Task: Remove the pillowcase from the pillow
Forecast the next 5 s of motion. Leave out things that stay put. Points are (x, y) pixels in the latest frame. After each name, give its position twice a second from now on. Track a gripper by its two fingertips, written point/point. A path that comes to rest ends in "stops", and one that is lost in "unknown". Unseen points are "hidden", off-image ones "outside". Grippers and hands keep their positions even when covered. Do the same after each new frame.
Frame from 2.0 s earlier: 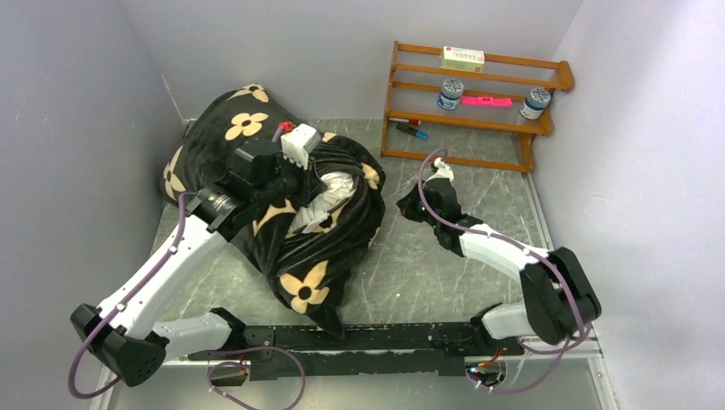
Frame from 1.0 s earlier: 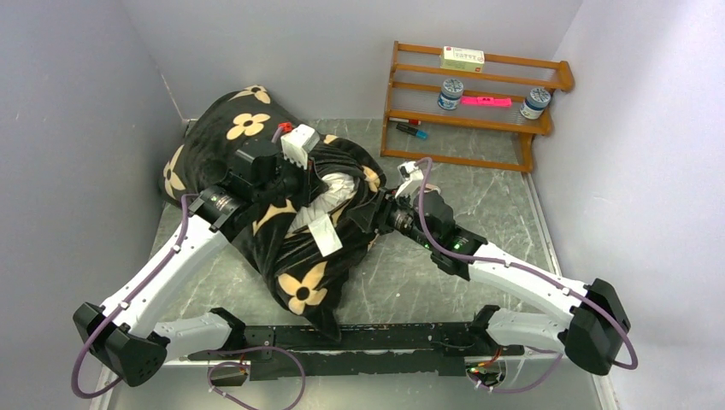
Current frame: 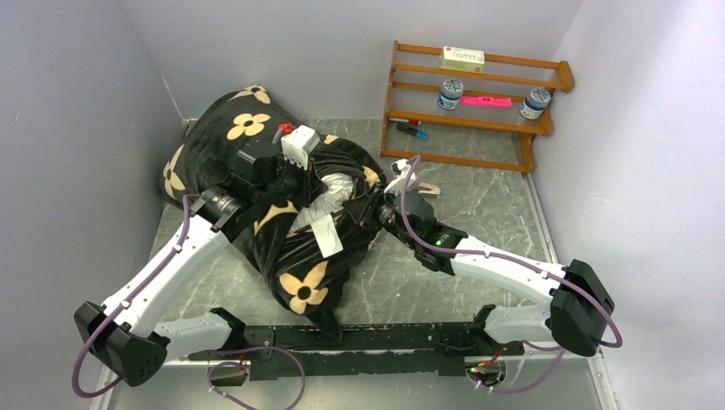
robot's left gripper: (326, 186)/(326, 186) (326, 187)/(326, 187) (314, 168)/(314, 168) (317, 186)/(336, 199) (313, 196)/(341, 216) (309, 199)/(335, 216) (303, 195)/(312, 199) stops
robot's right gripper: (345, 202)/(348, 202) (362, 200)/(362, 200) (394, 200)/(394, 200) (388, 197)/(399, 197) (376, 214)/(395, 207) (363, 224)/(382, 209) (338, 216)/(351, 194) (334, 228)/(341, 208) (343, 238)/(346, 226) (345, 248)/(348, 231) (331, 243)/(333, 227)

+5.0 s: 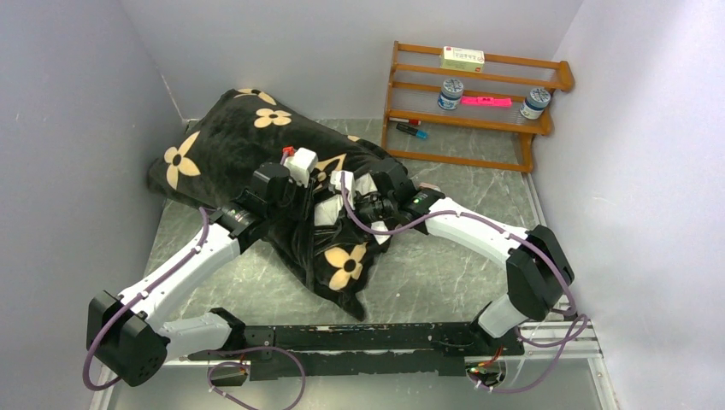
robot's left gripper: (307, 198)/(314, 201) (309, 199)/(316, 202) (312, 202)/(319, 205) (317, 203)/(336, 212) (333, 200)/(352, 213) (339, 217)/(359, 231) (331, 205)/(360, 221) (334, 208)/(354, 218) (346, 213)/(346, 213) (344, 209)/(344, 209) (344, 201)/(344, 201)
robot's right gripper: (332, 242)/(333, 228) (346, 245)/(346, 245) (352, 253)/(352, 253) (347, 245)/(347, 244) (355, 238)/(368, 226) (371, 239)/(393, 233) (367, 240)/(391, 235) (359, 241)/(384, 242) (348, 236)/(370, 240) (356, 243)/(356, 243) (378, 247)/(378, 247)

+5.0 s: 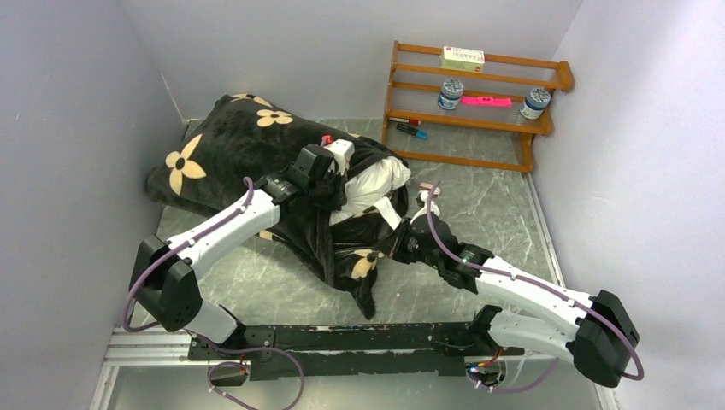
robot's right gripper: (380, 246)/(380, 246) (384, 238)/(384, 238) (369, 212)/(384, 214) (351, 205)/(370, 210) (353, 213)/(369, 217) (366, 225)/(367, 225) (373, 234)/(373, 234) (374, 240)/(374, 240) (375, 239)/(384, 234) (361, 240)/(371, 212) (355, 250)/(356, 224)

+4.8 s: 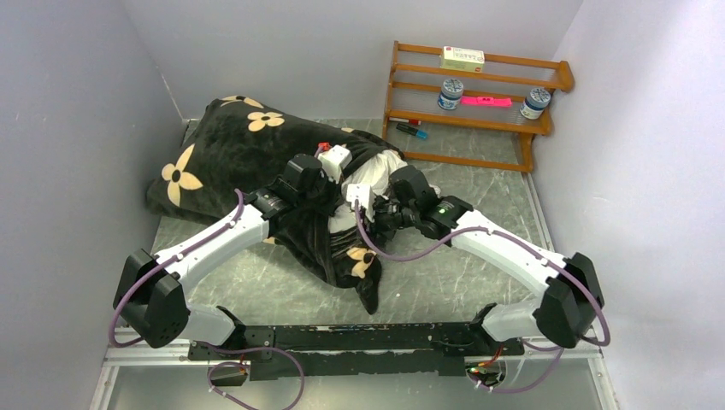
robot's left gripper: (343, 200)/(343, 200) (343, 200)/(343, 201) (342, 204)/(342, 205) (344, 200)/(344, 200) (340, 193)/(340, 193) (340, 192)/(340, 192) (339, 199)/(339, 199) (339, 200)/(339, 200) (338, 201)/(338, 201) (338, 204)/(338, 204) (339, 211)/(347, 216)
robot's right gripper: (355, 245)/(358, 218) (351, 250)/(351, 227) (353, 253)/(353, 248) (357, 263)/(357, 262) (352, 262)/(352, 261) (352, 262)/(352, 257) (347, 250)/(348, 230) (340, 246)/(338, 228) (347, 249)/(347, 249) (349, 260)/(349, 260) (347, 263)/(347, 263)

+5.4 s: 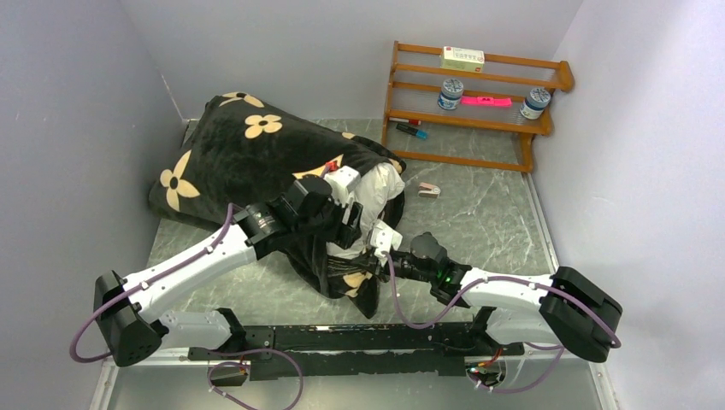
robot's left gripper: (339, 221)/(361, 235) (332, 236)/(361, 245) (332, 238)/(358, 246) (344, 235)/(345, 236) (344, 219)/(344, 220) (346, 207)/(347, 207) (350, 189)/(351, 189) (353, 184)/(353, 184) (346, 192)/(346, 192) (342, 203)/(342, 203) (339, 202)/(340, 202)
robot's right gripper: (350, 263)/(350, 263) (349, 264)/(349, 264) (349, 266)/(349, 266) (351, 262)/(351, 262) (352, 254)/(352, 254) (353, 248)/(353, 248) (356, 251)/(357, 251) (357, 251)/(357, 251) (349, 260)/(352, 255) (357, 245)/(370, 233) (367, 227)/(384, 223)

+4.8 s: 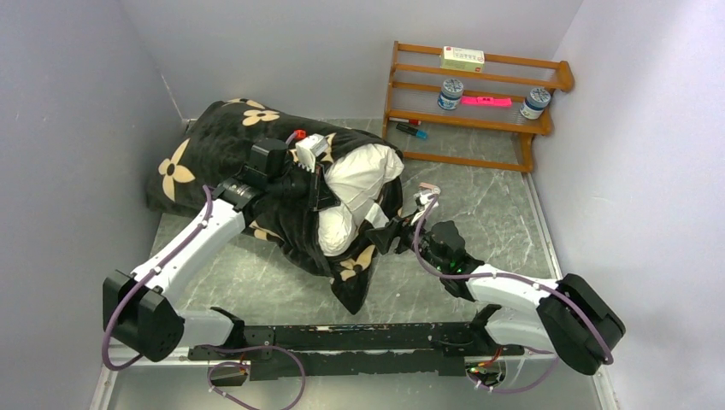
white pillow: (278, 181) (277, 181) (276, 182) (278, 183) (281, 186) (283, 192) stops
robot's left gripper: (341, 202)/(341, 202) (339, 205)/(339, 205) (337, 208)/(337, 208) (333, 212)/(334, 212) (333, 221)/(333, 221) (335, 227)/(335, 228) (333, 202)/(343, 222) (306, 196)/(329, 214) (301, 223)/(324, 239) (309, 224)/(330, 240) (310, 216)/(332, 233)
robot's right gripper: (366, 230)/(384, 223) (363, 219)/(378, 217) (369, 214)/(369, 214) (371, 200)/(371, 200) (374, 196)/(376, 196) (392, 184)/(406, 183) (403, 201)/(426, 198) (384, 230)/(406, 220) (333, 266)/(360, 255) (337, 272)/(368, 267) (351, 249)/(352, 249)

